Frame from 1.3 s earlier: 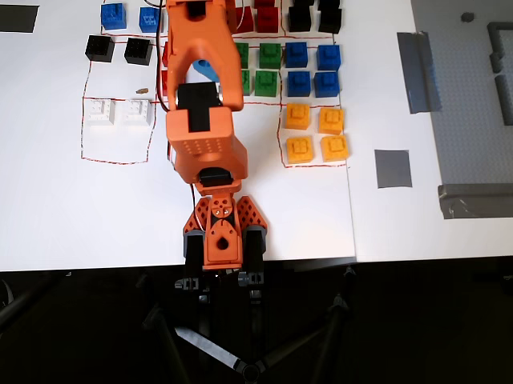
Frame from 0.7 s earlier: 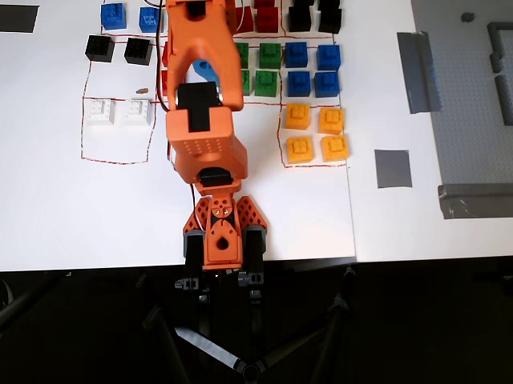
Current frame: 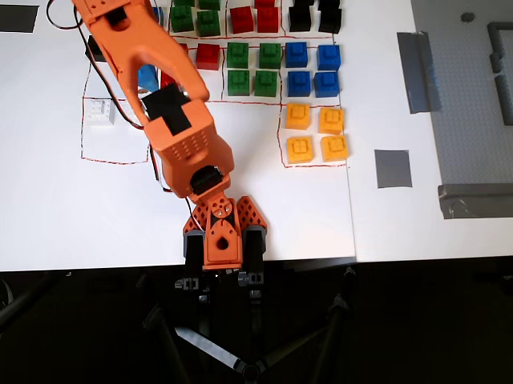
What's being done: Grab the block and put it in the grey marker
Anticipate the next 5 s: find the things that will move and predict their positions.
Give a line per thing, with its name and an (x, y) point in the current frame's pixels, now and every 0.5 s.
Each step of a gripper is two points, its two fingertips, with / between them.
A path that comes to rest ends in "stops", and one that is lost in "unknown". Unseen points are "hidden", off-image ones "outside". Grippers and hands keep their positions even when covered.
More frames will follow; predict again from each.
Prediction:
orange and blue gripper: (158, 94)/(166, 87) (107, 109)/(119, 91) (67, 122)/(82, 95) (73, 128)/(88, 101) (82, 127)/(97, 100) (92, 125)/(106, 100) (95, 123)/(107, 103) (87, 121)/(99, 102) (162, 88)/(181, 79) (255, 106)/(271, 110) (338, 125)/(352, 141)

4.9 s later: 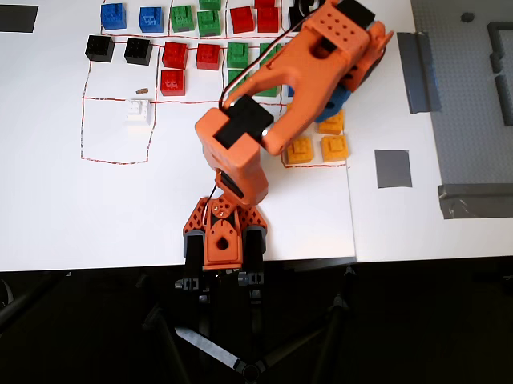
orange and blue gripper: (329, 120)/(343, 134) (378, 146)/(386, 166) (396, 154)/(401, 175) (395, 155)/(401, 177) (380, 142)/(388, 163) (361, 127)/(374, 146) (343, 112)/(359, 130) (240, 82)/(265, 86) (222, 82)/(233, 81) (210, 83)/(217, 81) (209, 83)/(216, 82)

